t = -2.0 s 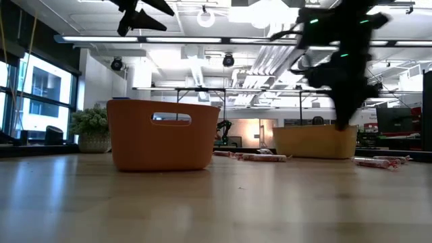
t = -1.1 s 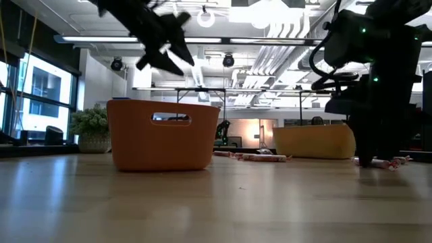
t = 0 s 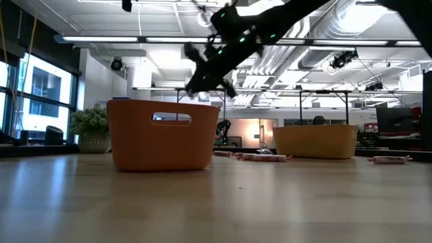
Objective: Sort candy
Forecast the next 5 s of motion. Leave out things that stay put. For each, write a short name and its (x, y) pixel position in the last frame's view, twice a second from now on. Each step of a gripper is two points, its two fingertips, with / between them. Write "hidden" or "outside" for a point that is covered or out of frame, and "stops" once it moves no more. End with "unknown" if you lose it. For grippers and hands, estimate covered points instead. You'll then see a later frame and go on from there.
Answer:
wrapped candy roll: (243, 156) (243, 156) (243, 156) (241, 151) (227, 132) (188, 91) hidden hidden hidden hidden hidden
wrapped candy roll: (221, 153) (221, 153) (221, 153) (221, 153) (221, 153) (221, 153) (221, 153) (221, 153) (223, 153) (232, 150) hidden
robot's right gripper: (187, 90)/(188, 91) (182, 97)/(192, 103) (230, 129)/(240, 130) (243, 156)/(253, 157) (218, 121)/(221, 121) (181, 83)/(188, 88) (209, 109)/(223, 113) (222, 139)/(231, 140) (222, 157)/(232, 159) (232, 152)/(234, 152) (200, 107)/(201, 108)

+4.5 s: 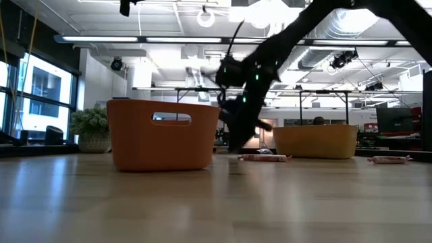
dark green basket: hidden hidden hidden hidden hidden (215, 142) (222, 142) (231, 142) (238, 142) stops
robot's left gripper: outside outside outside (175, 10)/outside (177, 13)/outside stops
robot's right gripper: (232, 152)/(234, 152) (200, 107)/(201, 108) (187, 107)/(197, 117) (207, 127)/(214, 131) (216, 133)/(223, 137) (233, 127)/(240, 130) (266, 125)/(273, 125) (272, 111)/(275, 113) (279, 148)/(281, 149) (284, 158)/(285, 158) (238, 91)/(238, 92)

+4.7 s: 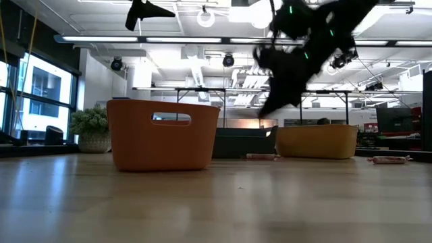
wrapped candy roll: (261, 157) (261, 157) (261, 157) (261, 157) (259, 156) (248, 98) hidden hidden hidden hidden hidden
wrapped candy roll: (389, 160) (389, 160) (389, 160) (389, 160) (389, 160) (389, 160) (389, 160) (389, 160) (399, 161) (320, 112) hidden
robot's right gripper: (260, 120)/(261, 120) (243, 111)/(246, 112) (250, 114)/(255, 118) (264, 155)/(265, 151) (270, 167)/(270, 166) (261, 105)/(261, 105) (252, 107)/(260, 110) (347, 114)/(349, 114) (403, 170)/(406, 164) (310, 109)/(310, 109) (241, 77)/(246, 81)

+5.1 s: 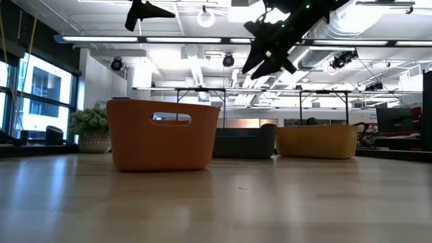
dark green basket: (238, 142) (238, 142) (238, 142) (238, 142) (238, 142) (238, 142) (238, 142) (238, 142) (238, 142) (236, 142) (229, 142)
robot's left gripper: (176, 16)/outside (175, 18)/(182, 1) (179, 24)/(186, 7) (183, 28)/(190, 11) (183, 27)/(190, 9) (183, 28)/(189, 10) (184, 24)/(190, 6) (187, 16)/outside stops
robot's right gripper: (243, 74)/(250, 80) (356, 101)/(364, 105) outside outside outside outside (341, 102)/(342, 102) (256, 85)/(260, 87) (248, 88)/(258, 96) (250, 127)/(250, 127) (234, 136)/(234, 136)

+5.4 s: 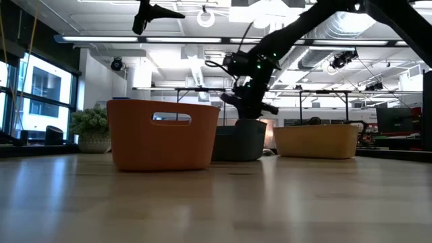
orange basket: (163, 135) (163, 135) (163, 135) (163, 135) (163, 135) (163, 135) (163, 135) (163, 135) (163, 135) (148, 135) (118, 135)
yellow basket: (316, 141) (317, 141) (326, 141) stops
small foil-wrapped candy: (265, 152) (265, 152) (265, 152) (266, 150) (259, 135) (215, 78) (157, 52) hidden hidden hidden hidden
robot's left gripper: (186, 17)/outside (186, 16)/outside (186, 17)/outside (185, 18)/outside outside (187, 3)/outside outside outside (117, 59)/(118, 55) (40, 147)/(40, 147) (39, 153)/(39, 153)
robot's right gripper: (240, 131)/(242, 131) (256, 142)/(266, 142) (259, 147)/(269, 147) (265, 160)/(276, 158) (260, 139)/(264, 139) (219, 68)/(222, 73) (154, 65)/(160, 74) (164, 70)/(175, 84) (234, 90)/(234, 90) (222, 135)/(222, 135) (164, 124)/(164, 124)

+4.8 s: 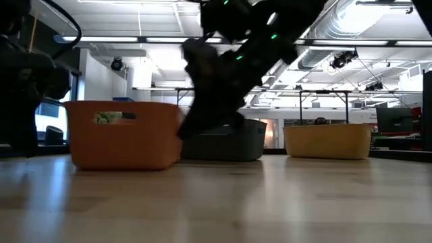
orange basket: (124, 135) (109, 135) (112, 135) (113, 135) (113, 135) stops
dark green basket: (220, 141) (220, 141) (220, 141) (231, 140) (217, 137) (217, 137) (217, 137) (212, 137) stops
yellow basket: (328, 141) (328, 141) (328, 141) (328, 141) (328, 141) (328, 141) (328, 141) (328, 141) (328, 141) (329, 140) (342, 140)
robot's left gripper: (29, 156)/(29, 156) (48, 146)/(48, 146) (57, 141)/(57, 141) (59, 140)/(59, 140) (62, 138)/(62, 138) (65, 139)/(65, 139) (69, 138)/(69, 138) (75, 139)/(75, 139) (65, 144)/(65, 144) (68, 142)/(68, 142) (70, 140)/(70, 140)
robot's right gripper: (184, 137)/(184, 137) (199, 103)/(199, 103) (246, 129)/(246, 129) (232, 124)/(232, 124) (171, 96)/(171, 96) (216, 94)/(216, 94) (274, 133)/(274, 133) (261, 131)/(261, 131) (321, 117)/(321, 117) (363, 140)/(363, 140) (312, 137)/(312, 137)

